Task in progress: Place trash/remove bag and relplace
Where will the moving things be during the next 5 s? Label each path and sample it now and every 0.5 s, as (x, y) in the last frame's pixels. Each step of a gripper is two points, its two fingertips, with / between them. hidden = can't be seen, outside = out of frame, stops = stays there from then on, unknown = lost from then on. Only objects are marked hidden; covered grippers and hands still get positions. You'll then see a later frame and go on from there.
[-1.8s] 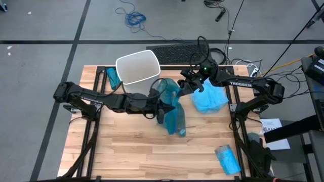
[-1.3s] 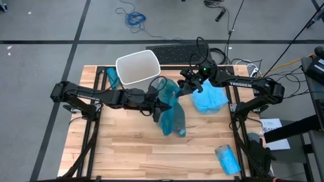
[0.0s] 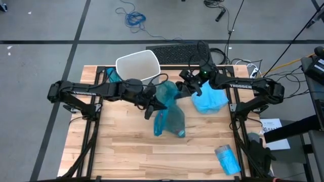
teal trash bag with trash: (170, 109) (170, 109) (169, 110) (167, 111) (168, 110) (169, 109) (168, 108) (168, 108) (166, 107) (163, 105) (162, 105)
robot's left gripper: (166, 108)/(166, 108) (162, 105)/(163, 108) (161, 103)/(162, 105) (156, 100)/(156, 100) (137, 111)/(139, 112) (150, 112)/(153, 116) (153, 109)/(157, 114) (153, 99)/(157, 103) (159, 95)/(159, 96) (159, 89)/(159, 89) (159, 89)/(159, 89)

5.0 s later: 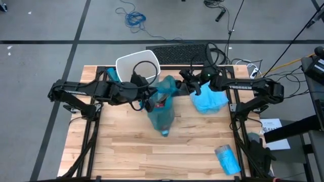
teal trash bag with trash: (162, 105) (161, 107) (162, 108) (163, 108) (164, 109) (167, 108) (172, 110) (172, 111) (170, 111) stops
robot's left gripper: (159, 89)/(159, 89) (165, 93)/(165, 93) stops
robot's right gripper: (172, 95)/(172, 95) (170, 92)/(170, 92) (170, 95)/(169, 94) (179, 90)/(176, 90) (176, 95)/(174, 95) (186, 90)/(186, 90) (189, 90)/(189, 90) (183, 91)/(183, 91) (179, 94)/(179, 94) (182, 96)/(182, 96) (179, 94)/(179, 94)

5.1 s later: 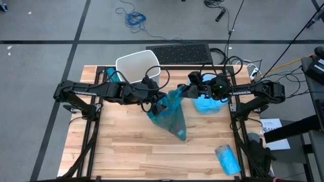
teal trash bag with trash: (169, 112) (171, 110) (172, 111) (172, 112) (170, 113) (167, 114) stops
robot's left gripper: (166, 95)/(166, 95) (166, 94)/(166, 94) (166, 94)/(166, 94) (169, 94)/(169, 94) (170, 93)/(170, 93) (162, 87)/(164, 91) (153, 94)/(156, 98) (149, 93)/(152, 97) (151, 95)/(154, 98) (173, 100)/(176, 104) (171, 98)/(175, 102)
robot's right gripper: (180, 94)/(179, 94) (182, 94)/(180, 94) (183, 91)/(183, 91) (178, 95)/(178, 95) (179, 94)/(179, 94) (177, 95)/(177, 95) (178, 95)/(178, 95) (177, 97)/(177, 97) (177, 96)/(177, 96) (176, 89)/(176, 89) (176, 90)/(176, 90)

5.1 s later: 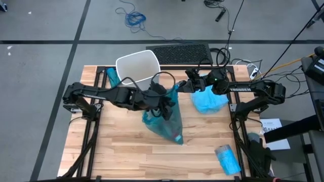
robot's left gripper: (172, 99)/(176, 103) (173, 101)/(173, 101) (171, 102)/(171, 102) (171, 102)/(171, 102) (172, 102)/(172, 102) (173, 103)/(173, 103) (173, 103)/(173, 103) (171, 106)/(171, 106) (172, 106)/(172, 106) (175, 103)/(175, 103) (165, 97)/(166, 98)
robot's right gripper: (176, 90)/(176, 90) (180, 88)/(180, 88) (186, 85)/(186, 85) (178, 89)/(176, 89) (175, 84)/(173, 84) (173, 86)/(171, 86) (169, 89)/(167, 89) (169, 92)/(167, 92) (172, 91)/(172, 91) (173, 91)/(173, 91) (174, 93)/(174, 93)

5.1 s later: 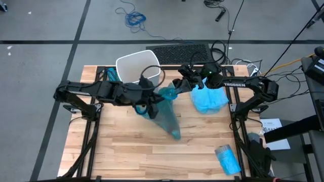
robot's left gripper: (165, 97)/(165, 98) (170, 102)/(173, 108) (168, 109)/(171, 118) (161, 95)/(165, 104) (164, 89)/(168, 100) (170, 95)/(173, 103) (170, 97)/(170, 97) (169, 94)/(169, 94) (170, 96)/(170, 96) stops
robot's right gripper: (174, 92)/(174, 92) (174, 90)/(174, 90) (174, 91)/(174, 91) (174, 91)/(174, 91) (174, 92)/(174, 92) (173, 93)/(173, 93) (175, 88)/(173, 88) (177, 92)/(174, 92) (175, 89)/(173, 89) (175, 94)/(174, 94) (182, 86)/(182, 86)

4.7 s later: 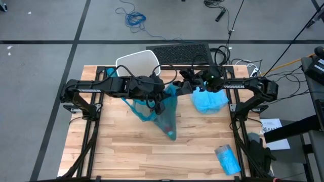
teal trash bag with trash: (157, 109) (161, 109) (163, 109) (163, 110) (161, 111) (156, 113) (153, 116) (154, 118) stops
robot's left gripper: (171, 95)/(171, 95) (171, 98)/(171, 98) (170, 100)/(170, 100) (172, 96)/(173, 100) (168, 93)/(170, 97) (153, 93)/(155, 97) (151, 98)/(154, 102) (149, 102)/(153, 108) (143, 105)/(148, 110) (128, 105)/(134, 109) (115, 127)/(121, 129)
robot's right gripper: (176, 94)/(176, 94) (184, 85)/(184, 85) (188, 82)/(188, 82) (183, 84)/(178, 84) (184, 84)/(179, 85) (184, 83)/(179, 83) (184, 82)/(179, 83) (184, 82)/(179, 83) stops

